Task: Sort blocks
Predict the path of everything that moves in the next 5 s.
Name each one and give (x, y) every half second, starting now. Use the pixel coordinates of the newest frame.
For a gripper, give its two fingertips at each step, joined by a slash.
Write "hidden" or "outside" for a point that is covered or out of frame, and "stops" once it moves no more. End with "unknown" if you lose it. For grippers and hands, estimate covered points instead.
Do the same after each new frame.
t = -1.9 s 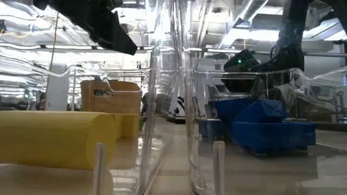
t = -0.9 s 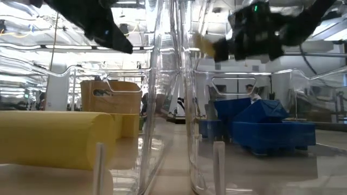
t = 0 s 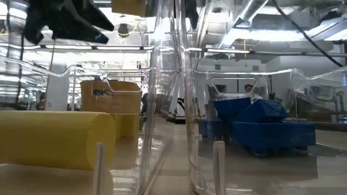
yellow cylinder block: (129, 4) hidden hidden hidden hidden (86, 52) (95, 99) (119, 127) stops
robot's left gripper: (114, 28)/(108, 39) outside/(124, 7) outside outside outside (88, 54)/(74, 52) (97, 69)/(78, 65) (112, 39)/(92, 32) (134, 57)/(121, 56) (139, 85)/(122, 89) (156, 99)/(136, 103)
robot's right gripper: (149, 3)/(150, 14) outside/(149, 3) outside outside outside outside (213, 2)/(211, 19) (254, 38)/(250, 42) (250, 34)/(253, 40) (255, 38)/(256, 43) (263, 32)/(261, 39)

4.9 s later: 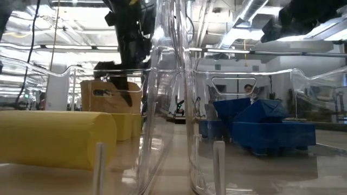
dark green block: hidden hidden hidden hidden hidden (221, 49) (225, 41) (230, 31) (231, 29) (232, 35) (236, 63)
robot's left gripper: (152, 102)/(132, 106) (160, 101)/(142, 103) (151, 121)/(133, 124) (150, 124)/(140, 126) (169, 104)/(163, 106) (214, 62)/(212, 67) (223, 38)/(223, 45) (228, 27)/(229, 35) (232, 23)/(232, 31) (231, 23)/(231, 38) (206, 50)/(206, 61)
robot's right gripper: (263, 32)/(262, 40) (262, 33)/(261, 40) (263, 27)/(261, 36) (262, 27)/(261, 36) (263, 40)/(266, 45) (251, 39)/(259, 48) (232, 23)/(241, 35) (228, 25)/(236, 37) (226, 27)/(231, 35) (227, 31)/(229, 35) (230, 64)/(233, 66)

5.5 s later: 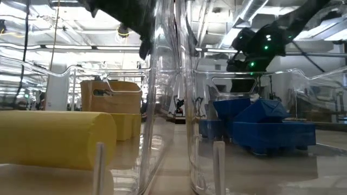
robot's left gripper: (189, 44)/(189, 54) (170, 50)/(168, 58) (160, 39)/(160, 43) (158, 24)/(160, 17) (157, 17)/(163, 4) (158, 16)/(166, 0) (159, 25)/(169, 12) (157, 39)/(168, 28) (157, 40)/(166, 34) (147, 34)/(153, 25) (150, 37)/(156, 25)
robot's right gripper: (228, 100)/(230, 101) (226, 97)/(232, 99) (244, 50)/(232, 51) (259, 36)/(246, 38) (296, 50)/(270, 50) (325, 76)/(294, 72) (329, 92)/(297, 87) (303, 88)/(281, 82) (295, 86)/(275, 79) (320, 92)/(290, 86) (290, 109)/(262, 98)

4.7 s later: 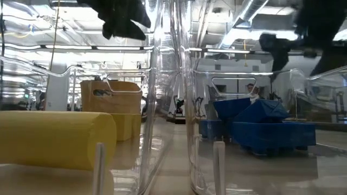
clear plastic bin: (271, 122) (271, 122) (271, 122) (271, 122) (271, 122) (271, 122) (271, 122) (271, 122) (271, 122) (275, 123) (278, 123)
wide blue block: (274, 137) (274, 137) (274, 137) (274, 137) (275, 138) (275, 138) (275, 138) (275, 138) (275, 138) (284, 140) (290, 141)
long blue block: (258, 117) (258, 117) (258, 117) (258, 117) (258, 117) (258, 117) (258, 117) (258, 117) (258, 117) (266, 117) (271, 116)
robot's left gripper: (150, 37)/(157, 27) (149, 38)/(155, 26) (147, 40)/(153, 30) (143, 46)/(148, 37) (142, 47)/(148, 37) (141, 49)/(146, 40) (139, 53)/(143, 44) (139, 52)/(144, 43) (139, 52)/(144, 43) (138, 54)/(142, 45) (136, 56)/(140, 47)
robot's right gripper: (302, 88)/(273, 80) (287, 104)/(258, 94) (270, 116)/(243, 107) (267, 113)/(240, 105) (246, 117)/(228, 109) (262, 108)/(238, 104) (264, 112)/(242, 106) (258, 114)/(237, 107) (256, 123)/(237, 117) (248, 124)/(241, 121) (240, 114)/(235, 111)

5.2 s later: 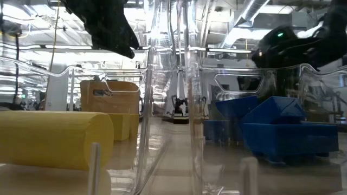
blue studded block: hidden hidden hidden (221, 111) (219, 103) (214, 69) (248, 25) (295, 31) (309, 87) (325, 114) (338, 132)
long blue block: (271, 116) (271, 116) (271, 116) (271, 116) (271, 116) (271, 116) (271, 116) (271, 116) (258, 117) (253, 119) (253, 120)
robot's left gripper: (137, 56)/(141, 48) (141, 56)/(146, 47) (136, 55)/(141, 47) (133, 58)/(138, 50) (133, 58)/(137, 50) (133, 58)/(137, 50) (133, 58)/(137, 50) (133, 58)/(137, 50) (132, 58)/(136, 50) (132, 58)/(136, 49) (137, 35)/(141, 33)
robot's right gripper: (240, 105)/(232, 103) (234, 107)/(214, 105) (233, 123)/(211, 121) (231, 131)/(209, 128) (222, 126)/(214, 125) (219, 80)/(211, 79) (257, 33)/(243, 34) (315, 33)/(285, 39) (328, 84)/(295, 88) (340, 80)/(283, 87) (283, 20)/(252, 30)

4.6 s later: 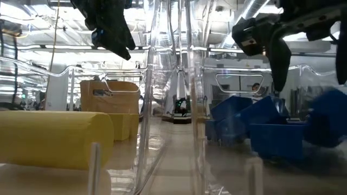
blue studded block: (329, 118) (340, 135) stops
robot's left gripper: (132, 58)/(136, 49) (133, 30)/(136, 29) (126, 34)/(126, 30) (109, 48)/(108, 44) (95, 62)/(93, 58) (82, 60)/(75, 55) (62, 55)/(48, 47) (68, 56)/(56, 50) stops
robot's right gripper: (342, 80)/(282, 87) (273, 21)/(250, 30) (271, 15)/(259, 25) (279, 27)/(270, 35) (277, 38)/(271, 43) (282, 45)/(276, 49) stops

